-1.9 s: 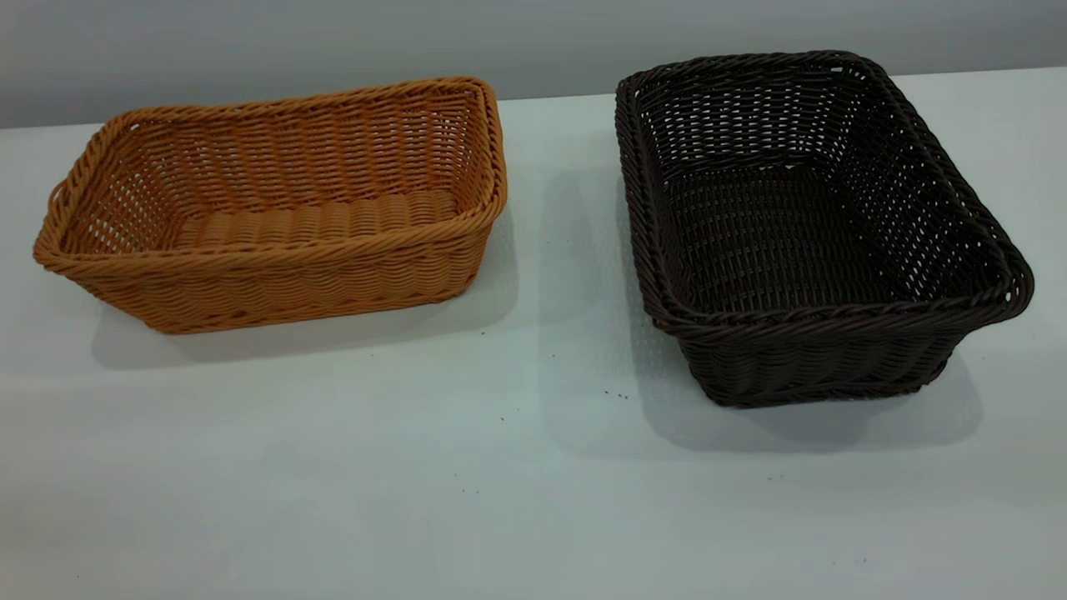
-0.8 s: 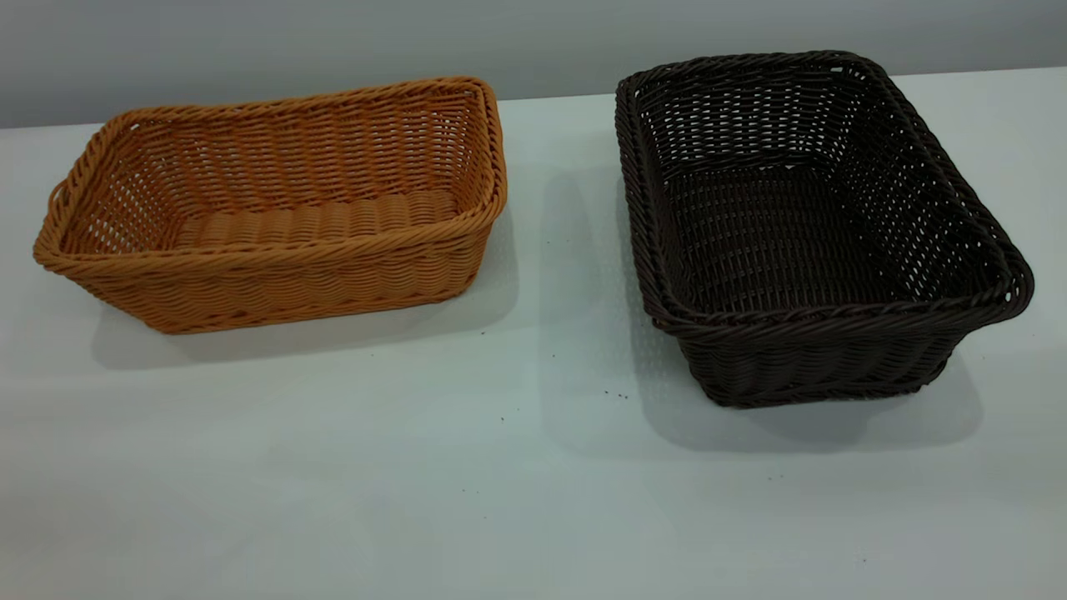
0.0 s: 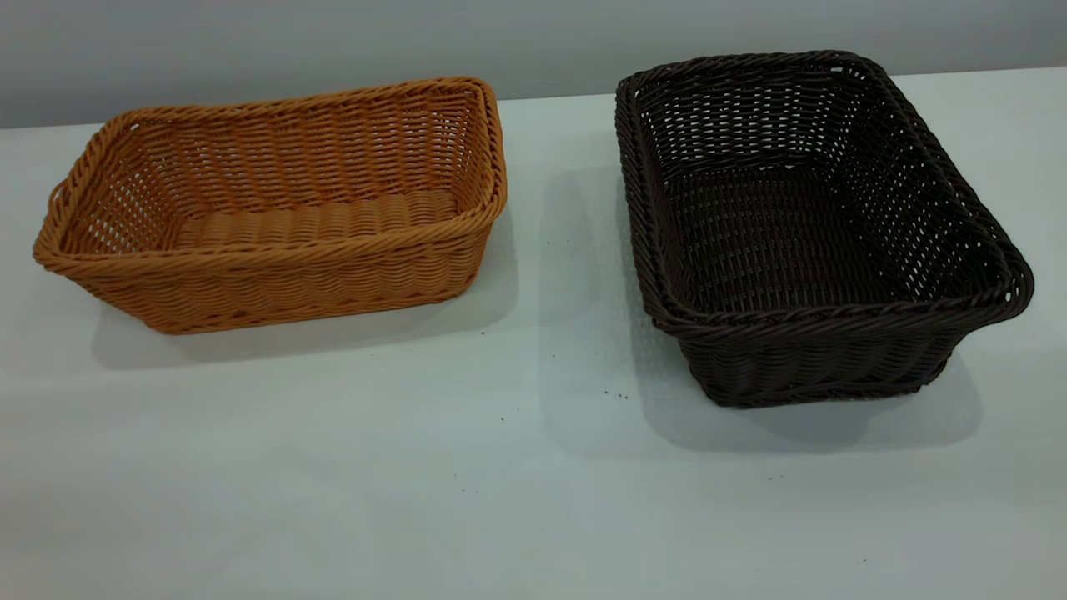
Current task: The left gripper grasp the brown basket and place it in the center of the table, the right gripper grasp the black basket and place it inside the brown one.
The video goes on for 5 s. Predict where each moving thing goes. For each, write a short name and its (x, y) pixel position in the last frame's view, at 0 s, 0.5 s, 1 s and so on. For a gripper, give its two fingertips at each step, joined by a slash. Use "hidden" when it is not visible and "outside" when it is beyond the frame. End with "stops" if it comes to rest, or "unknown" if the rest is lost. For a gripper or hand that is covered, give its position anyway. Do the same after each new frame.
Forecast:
robot's left gripper: outside outside outside outside outside (85, 96)/(135, 166) (139, 130)/(177, 206) (174, 129)/(210, 206) (180, 129)/(216, 206) (178, 130)/(217, 205) (177, 122)/(217, 197)
robot's right gripper: outside outside outside outside outside (959, 58)/(998, 139) (802, 247)/(863, 340) (813, 214)/(856, 308) (782, 283)/(825, 372) (756, 300)/(794, 380) (780, 340)/(811, 401)

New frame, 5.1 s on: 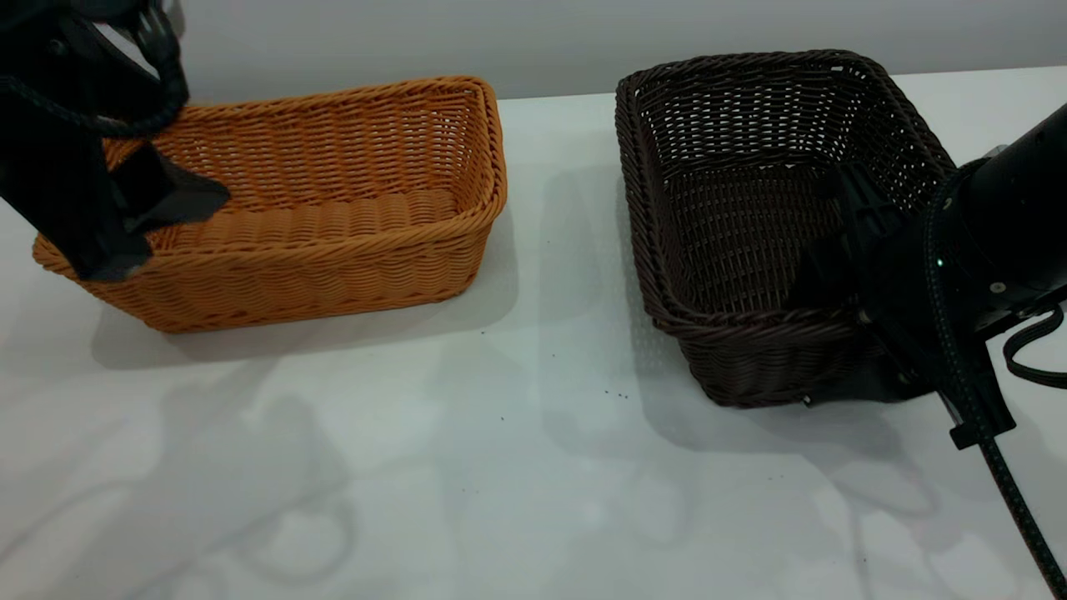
brown wicker basket: (277, 205) (277, 205) (277, 205) (278, 206) (297, 223) (316, 241) (335, 258) (437, 285) (483, 298) (515, 308) (529, 315)
black wicker basket: (812, 228) (812, 228) (812, 228) (806, 227) (832, 191) (858, 156) (884, 120) (893, 103) (920, 84) (951, 64) (943, 48)
robot's left gripper: (180, 126)/(220, 201) (242, 164)/(273, 232) (317, 198)/(332, 255) (275, 230)/(285, 280) (284, 287)/(286, 312) (280, 330)/(279, 341) (352, 365)/(352, 375) (450, 404)/(450, 416) (528, 421)/(529, 435) (526, 439)/(527, 452) (527, 454)/(527, 491)
robot's right gripper: (782, 344)/(809, 397) (782, 350)/(804, 391) (775, 350)/(797, 391) (768, 350)/(789, 391) (772, 350)/(795, 390) (775, 326)/(796, 366) (856, 222)/(874, 262) (867, 206)/(884, 246) (855, 152)/(872, 191) (931, 146)/(947, 185) (935, 153)/(953, 192)

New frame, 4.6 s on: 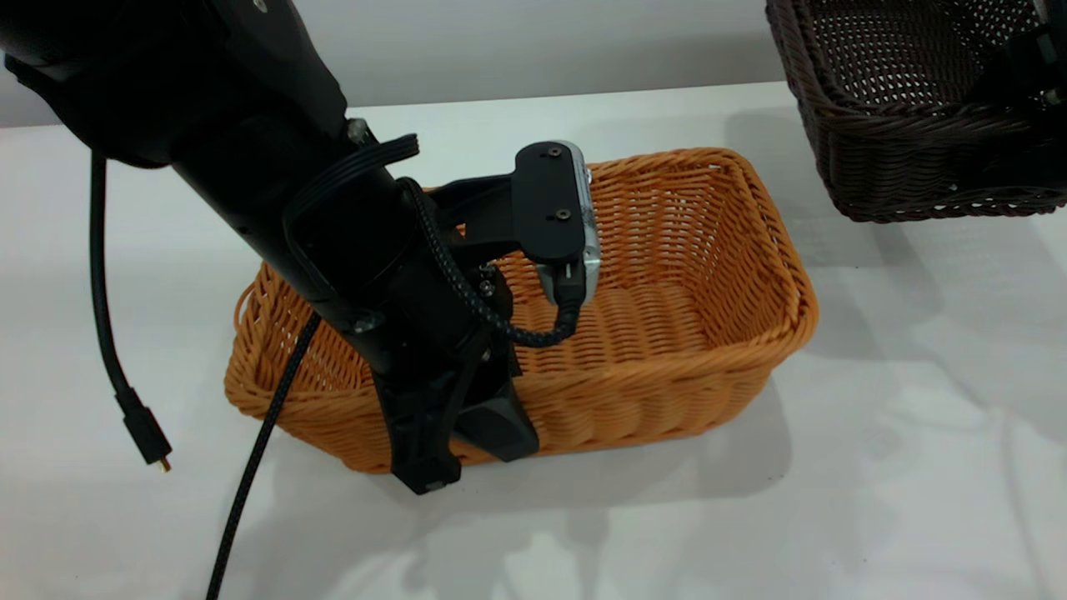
brown wicker basket: (522, 310) (531, 316) (539, 322) (544, 325) stops
black wicker basket: (957, 60) (939, 45) (922, 30) (863, 14) (720, 30) (615, 80) (567, 132) (535, 182) (547, 224) (556, 257) (559, 263)
robot's left gripper: (526, 445)/(526, 459) (527, 446)/(527, 495) (542, 330)/(546, 397) (604, 112)/(614, 193) outside stops
robot's right gripper: (936, 148)/(952, 186) (934, 154)/(952, 193) (919, 113)/(937, 153) (877, 3)/(895, 44) outside (785, 92)/(819, 108) (762, 152)/(794, 160) (761, 184)/(791, 190) (769, 231)/(797, 235) (760, 273)/(789, 277) (763, 274)/(791, 278)

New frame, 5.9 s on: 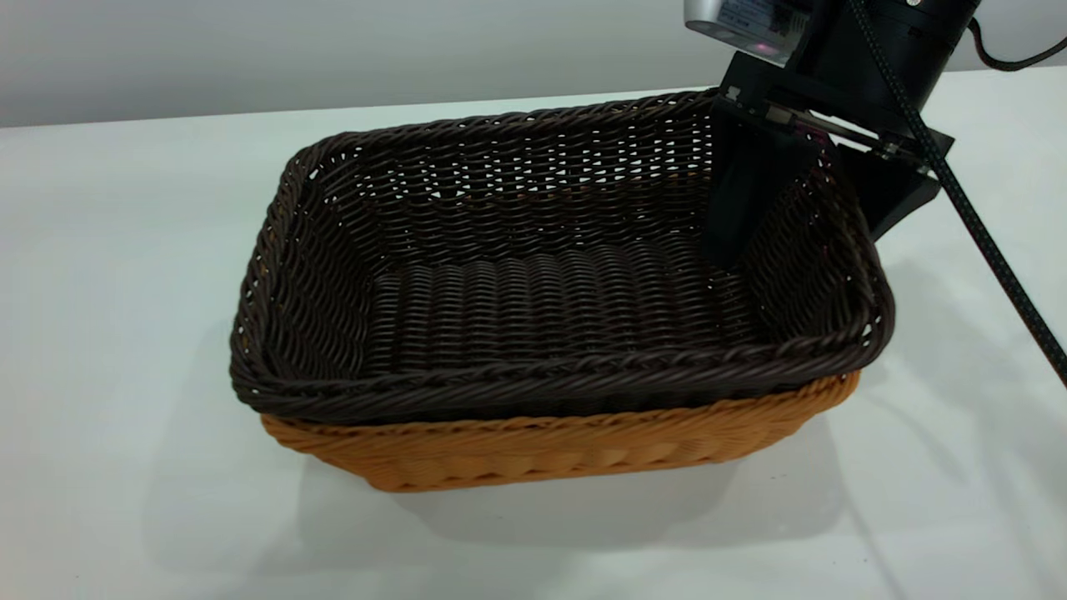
robot's right gripper: (728, 257)/(808, 275) (745, 222)/(827, 237) (772, 120)/(859, 131) outside outside stops

